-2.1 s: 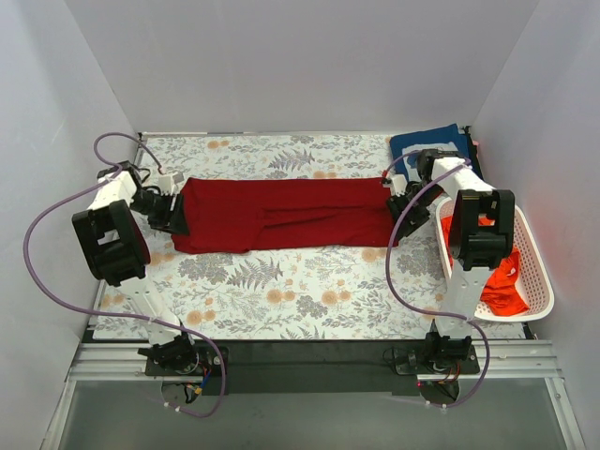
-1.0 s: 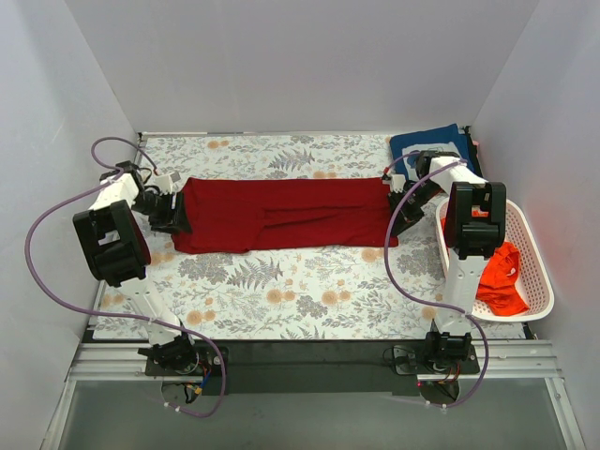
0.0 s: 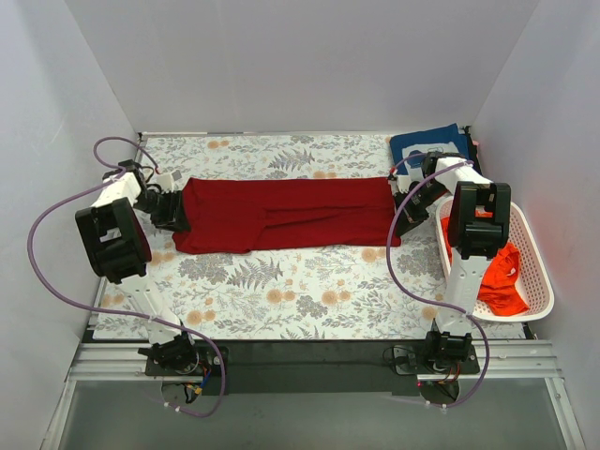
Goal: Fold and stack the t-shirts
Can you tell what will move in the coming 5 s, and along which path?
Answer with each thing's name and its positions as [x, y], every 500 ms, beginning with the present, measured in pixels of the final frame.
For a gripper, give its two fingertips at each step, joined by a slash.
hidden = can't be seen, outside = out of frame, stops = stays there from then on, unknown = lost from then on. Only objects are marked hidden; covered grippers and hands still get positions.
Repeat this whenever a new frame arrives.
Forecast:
robot's left gripper: [183, 231]/[191, 229] [188, 234]/[194, 233] [188, 225]/[189, 225] [187, 227]/[188, 227] [187, 228]/[189, 228] [185, 222]/[194, 221] [191, 234]/[200, 232] [194, 244]/[204, 242] stops
robot's right gripper: [397, 236]/[397, 236] [397, 237]/[397, 237] [400, 238]/[400, 238] [404, 251]/[404, 251] [405, 254]/[405, 254] [404, 237]/[409, 235] [387, 236]/[390, 235] [327, 226]/[334, 219] [275, 243]/[280, 237] [290, 247]/[295, 241] [291, 246]/[296, 240]

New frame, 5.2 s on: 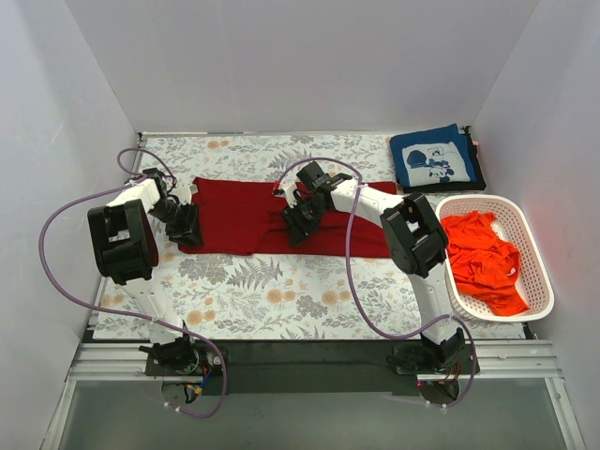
robot's left gripper: [195, 246]/[204, 244] [201, 233]/[202, 233] [214, 200]/[216, 199] [220, 191]/[222, 190] [215, 200]/[225, 196] [243, 225]/[254, 223] [244, 227]/[252, 227] [248, 214]/[250, 214] [255, 194]/[256, 194] [271, 203]/[274, 206] [256, 177]/[266, 183]
robot's right gripper: [291, 245]/[297, 239] [291, 246]/[297, 240] [293, 245]/[298, 239] [296, 245]/[301, 239] [316, 239]/[322, 234] [329, 236]/[335, 232] [334, 234]/[340, 230] stops

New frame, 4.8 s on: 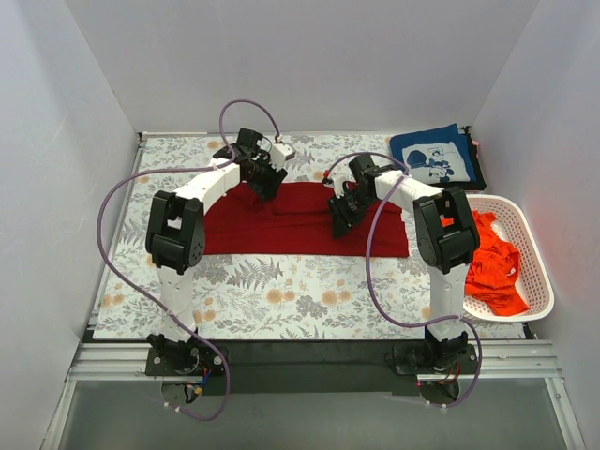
dark red t-shirt: [293, 218] [293, 218] [293, 218] [295, 218] [295, 221] [293, 223] [286, 228] [287, 237] [291, 247] [293, 248] [291, 230]
robot's left gripper: [267, 188]/[275, 196] [244, 185]/[250, 187] [255, 199]/[259, 199] [252, 191]/[261, 191] [232, 210]/[240, 210] [232, 218]/[239, 218] [238, 174]/[252, 177] [239, 193]/[253, 192] [249, 196]/[261, 196] [275, 188]/[286, 188] [270, 176]/[284, 177]
robot's right gripper: [334, 237]/[339, 234] [341, 212]/[343, 211] [357, 208]/[358, 207] [361, 222]/[362, 221] [371, 196]/[371, 196] [375, 224]/[375, 224] [347, 261]/[347, 260] [319, 246]/[320, 245] [326, 289]/[326, 289] [330, 243]/[330, 242] [325, 198]/[326, 197]

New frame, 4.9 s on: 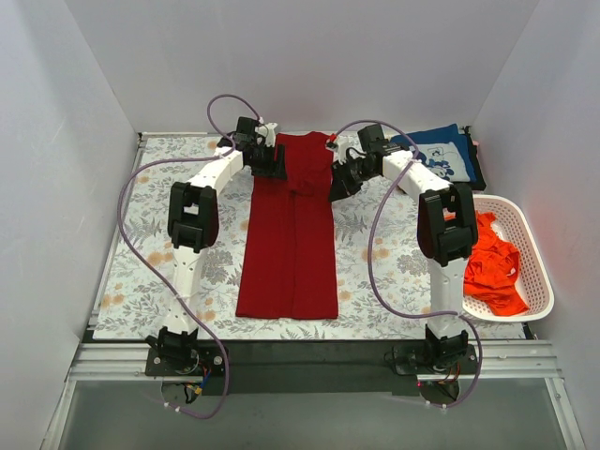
robot's left gripper: [273, 177]/[287, 178] [268, 186]/[279, 187] [269, 195]/[279, 195] [265, 184]/[286, 185] [252, 151]/[272, 174] [247, 286]/[247, 309] [248, 298]/[247, 317] [252, 300]/[250, 318] [252, 301]/[251, 315] [254, 302]/[254, 305] [254, 307]/[253, 310]
robot's right gripper: [328, 200]/[329, 199] [317, 202]/[317, 202] [323, 196]/[323, 196] [318, 187]/[331, 177] [323, 165]/[335, 138] [327, 304]/[325, 288] [322, 311]/[320, 300] [325, 312]/[322, 300] [325, 317]/[322, 303] [318, 305]/[318, 305] [328, 313]/[328, 313]

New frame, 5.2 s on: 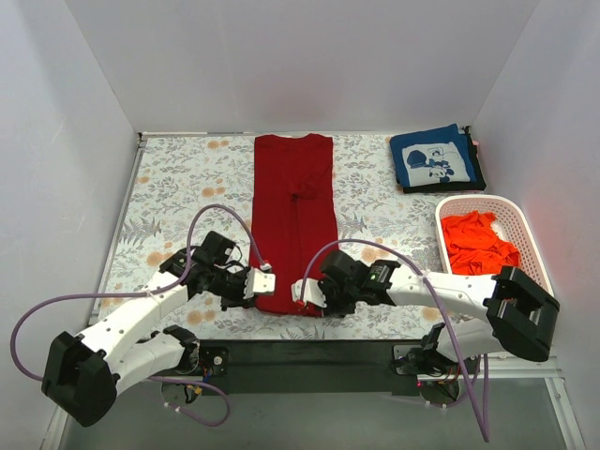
dark red t-shirt: [294, 228] [294, 216] [294, 203] [294, 198] stops
robot's left gripper: [255, 303]/[255, 306] [261, 271]/[261, 273] [264, 229]/[265, 231] [263, 208]/[264, 210] [261, 201]/[262, 203] [258, 191]/[262, 200] [257, 188]/[267, 195] [287, 246]/[297, 238] [277, 251]/[285, 239] [279, 227]/[286, 218] [277, 197]/[281, 192]
robot's right gripper: [329, 308]/[329, 308] [325, 267]/[325, 267] [322, 224]/[322, 224] [322, 208]/[322, 208] [319, 201]/[319, 201] [318, 198]/[318, 193] [322, 175]/[327, 162] [301, 233]/[307, 234] [312, 249]/[318, 253] [312, 223]/[316, 224] [311, 192]/[312, 192]

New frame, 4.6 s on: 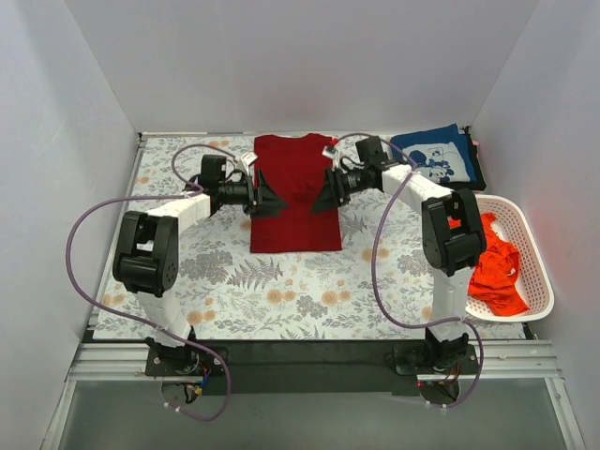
dark red t-shirt: [294, 195] [294, 194] [293, 194] [293, 194] [293, 194] [293, 194] [293, 194] [293, 194] [294, 194] [294, 200] [294, 219]
robot's left gripper: [280, 214]/[287, 206] [274, 199]/[278, 194] [265, 197]/[271, 190] [249, 217]/[256, 225] [259, 245]/[263, 258] [258, 248]/[262, 261] [259, 245]/[262, 257] [260, 245]/[262, 256] [260, 246]/[261, 248] [260, 243]/[260, 245] [256, 255]/[256, 257]
robot's right gripper: [310, 211]/[314, 211] [312, 195]/[313, 195] [317, 182]/[322, 182] [323, 227]/[328, 217] [327, 250]/[329, 239] [331, 246]/[331, 243] [331, 243]/[331, 243] [331, 244]/[331, 244] [333, 243]/[333, 243] [340, 241]/[340, 241] [344, 268]/[344, 268]

